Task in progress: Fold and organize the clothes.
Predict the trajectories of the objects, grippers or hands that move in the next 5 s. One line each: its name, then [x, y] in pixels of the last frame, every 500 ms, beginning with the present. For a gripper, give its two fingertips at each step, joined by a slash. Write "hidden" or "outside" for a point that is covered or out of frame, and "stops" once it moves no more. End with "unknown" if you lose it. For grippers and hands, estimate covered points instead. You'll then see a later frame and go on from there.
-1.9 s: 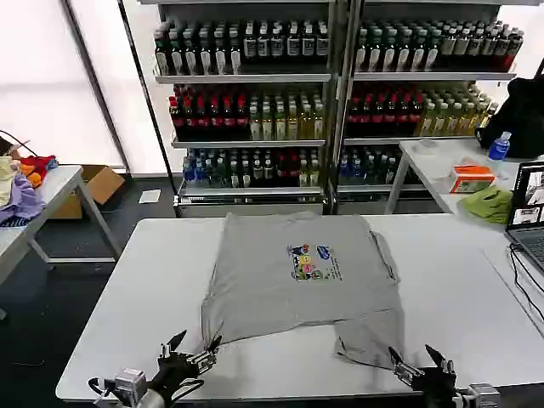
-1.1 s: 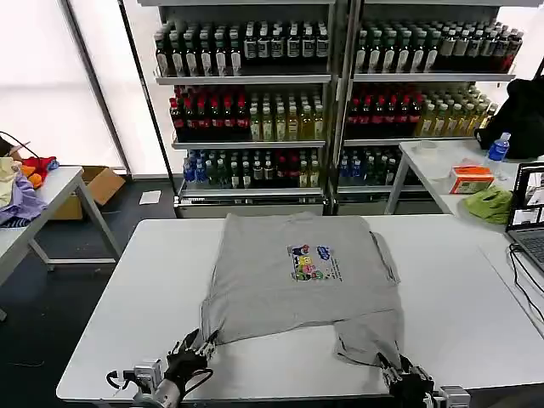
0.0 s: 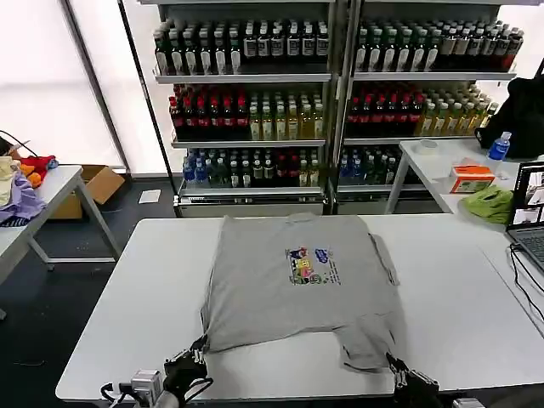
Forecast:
gray printed t-shirt: [302, 283] [296, 301] [295, 296] [295, 282] [295, 274] [295, 274] [293, 281] [289, 296] [285, 312] [283, 321] [283, 321]
robot's left gripper: [205, 338]/[205, 338] [191, 361]/[192, 361] [198, 324]/[198, 324] [191, 278]/[218, 278] [174, 280]/[201, 276] [202, 309]/[202, 309] [204, 314]/[205, 314] [195, 324]/[195, 324] [151, 368]/[184, 365] [125, 352]/[161, 352] [165, 297]/[193, 302]
robot's right gripper: [389, 360]/[389, 360] [389, 373]/[389, 373] [391, 303]/[391, 303] [359, 268]/[387, 266] [362, 277]/[391, 274] [383, 307]/[383, 307] [383, 312]/[383, 312] [385, 326]/[385, 326] [367, 366]/[399, 359] [384, 318]/[416, 311] [349, 259]/[374, 250]

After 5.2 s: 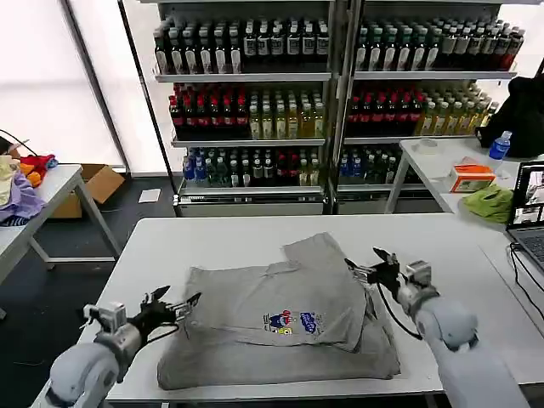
gray printed t-shirt: [283, 321] [283, 321] [283, 322] [283, 322] [283, 328] [283, 334] [283, 340] [282, 344] [282, 344] [276, 344] [260, 343]
robot's left gripper: [179, 282]/[205, 288] [191, 267]/[211, 271] [195, 273]/[195, 273] [202, 281]/[202, 281] [194, 261]/[194, 261] [186, 270]/[187, 270] [170, 317]/[190, 320] [149, 326]/[181, 333] [154, 339]/[187, 339] [170, 342]/[189, 339] [194, 355]/[194, 355]
robot's right gripper: [336, 250]/[359, 241] [322, 245]/[342, 238] [326, 246]/[326, 246] [324, 246]/[324, 246] [323, 231]/[323, 231] [344, 244]/[344, 244] [357, 306]/[372, 304] [370, 307]/[400, 301] [372, 307]/[402, 299] [367, 310]/[396, 301] [362, 307]/[392, 297]

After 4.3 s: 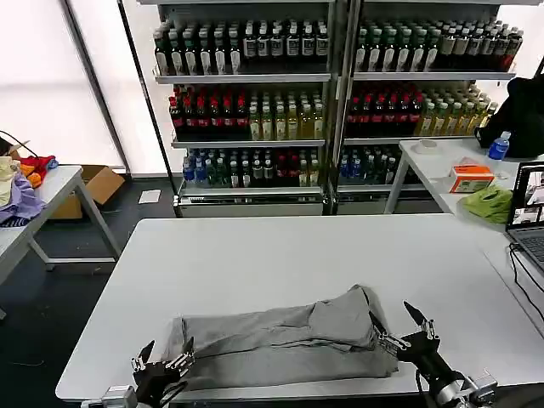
gray printed t-shirt: [282, 344] [266, 343] [250, 342] [234, 341] [220, 337] [210, 334] [219, 335] [219, 335] [219, 335] [219, 334] [170, 328]
robot's left gripper: [161, 340]/[194, 337] [189, 352]/[189, 352] [194, 351]/[195, 351] [132, 329]/[132, 329] [92, 283]/[92, 283] [212, 297]/[214, 297] [243, 310]/[270, 311] [191, 294]/[221, 295] [162, 314]/[193, 315] [180, 326]/[180, 326] [159, 317]/[160, 317]
robot's right gripper: [369, 309]/[399, 300] [362, 309]/[392, 300] [365, 304]/[394, 294] [363, 300]/[393, 291] [362, 300]/[393, 291] [366, 305]/[397, 296] stops

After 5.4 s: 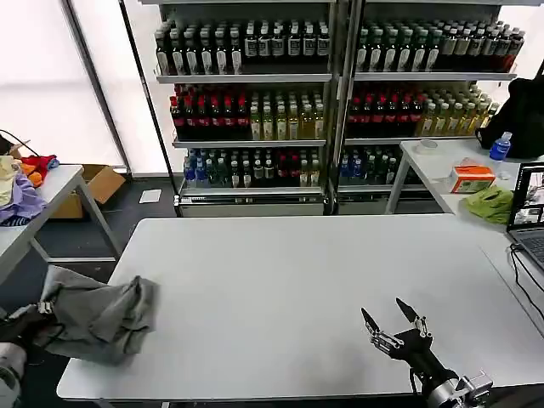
gray printed t-shirt: [97, 316] [130, 304] [224, 318] [231, 320] [231, 320] [281, 320] [304, 318] [321, 316] stops
robot's left gripper: [57, 289]/[58, 289] [149, 280]/[150, 280] [260, 304]/[286, 297] [235, 274]/[260, 265] [186, 262]/[211, 250] [172, 265]/[198, 253] [174, 263]/[201, 252] [174, 266]/[202, 256] [176, 266]/[204, 256] [179, 268]/[208, 261] [176, 272]/[208, 272]
robot's right gripper: [362, 305]/[392, 296] [367, 307]/[397, 299] [355, 309]/[384, 303] [295, 315]/[317, 313] [268, 322]/[268, 322] [314, 309]/[314, 309] [359, 296]/[387, 291] [313, 276]/[340, 269] [296, 294]/[322, 285] [347, 247]/[378, 241] [406, 274]/[438, 270]

